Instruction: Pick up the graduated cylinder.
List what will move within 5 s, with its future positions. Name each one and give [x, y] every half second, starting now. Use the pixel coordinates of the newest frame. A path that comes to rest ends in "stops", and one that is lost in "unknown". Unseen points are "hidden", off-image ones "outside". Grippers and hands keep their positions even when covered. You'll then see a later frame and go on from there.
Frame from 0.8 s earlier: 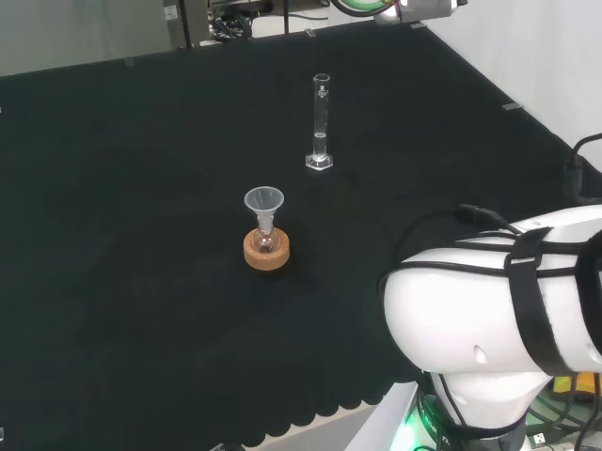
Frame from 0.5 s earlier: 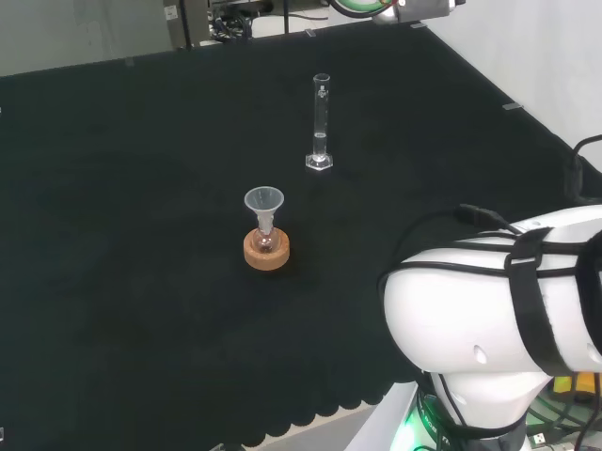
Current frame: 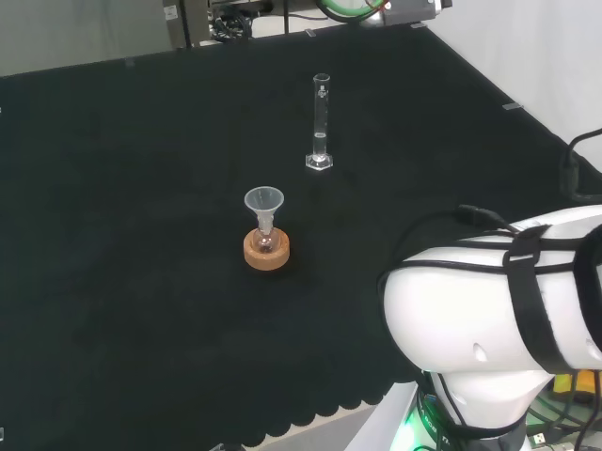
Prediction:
robot's hand: outside outside outside [326, 4] [341, 28] [346, 39] [363, 35] [344, 62] [345, 82] [340, 100] [332, 107]

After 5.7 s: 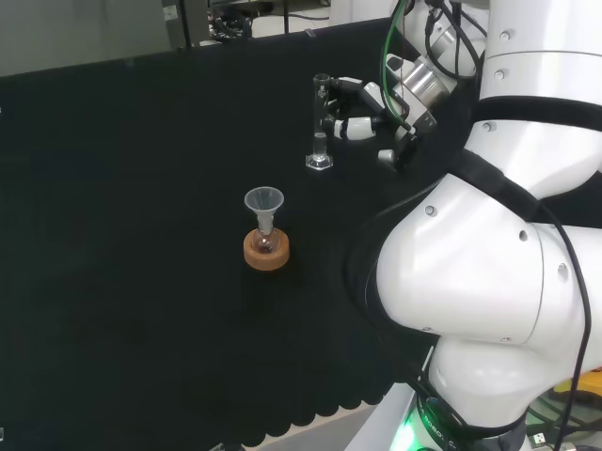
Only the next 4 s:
glass graduated cylinder: [321, 122] [321, 122] [321, 122] [321, 122] [321, 122] [321, 122] [322, 118] [326, 111] [335, 108]
robot's hand: [326, 109] [320, 112] [315, 113] [315, 113] [311, 114] [307, 112] [308, 116] [313, 109] [321, 108]

